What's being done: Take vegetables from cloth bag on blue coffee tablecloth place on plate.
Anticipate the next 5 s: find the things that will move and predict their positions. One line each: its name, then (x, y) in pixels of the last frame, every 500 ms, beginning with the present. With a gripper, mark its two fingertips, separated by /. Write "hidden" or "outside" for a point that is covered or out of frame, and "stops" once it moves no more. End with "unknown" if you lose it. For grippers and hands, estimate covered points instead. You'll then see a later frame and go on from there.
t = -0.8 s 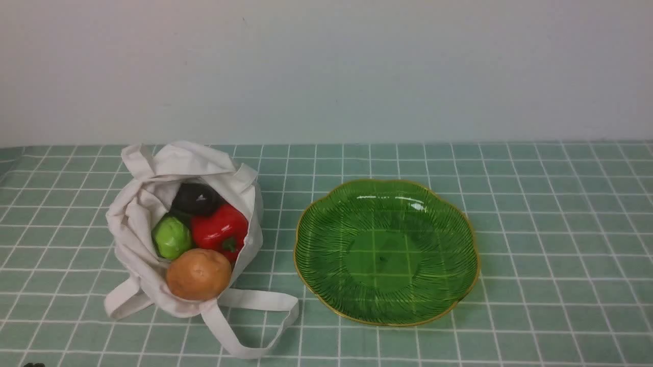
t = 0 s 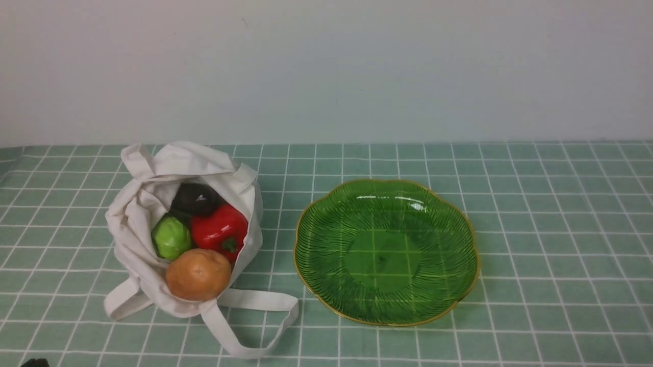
brown potato: (199, 274) (199, 274) (199, 274) (198, 275) (197, 277) (195, 279) (195, 276) (261, 243) (352, 230) (382, 262) (383, 262)
robot's left gripper: outside outside (112, 283)/(112, 283) (182, 255)/(204, 263) (189, 245)/(232, 268) (190, 250)/(230, 274) (193, 255)/(227, 275) (205, 203)/(244, 221) (371, 199)/(410, 218) (369, 226)/(411, 242) (337, 93)/(348, 97)

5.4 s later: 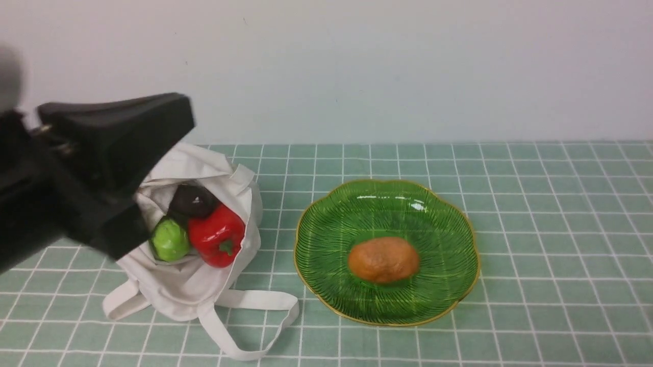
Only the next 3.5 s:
robot's left gripper: (182, 100)/(182, 100) outside outside (27, 352)/(27, 352) outside stops

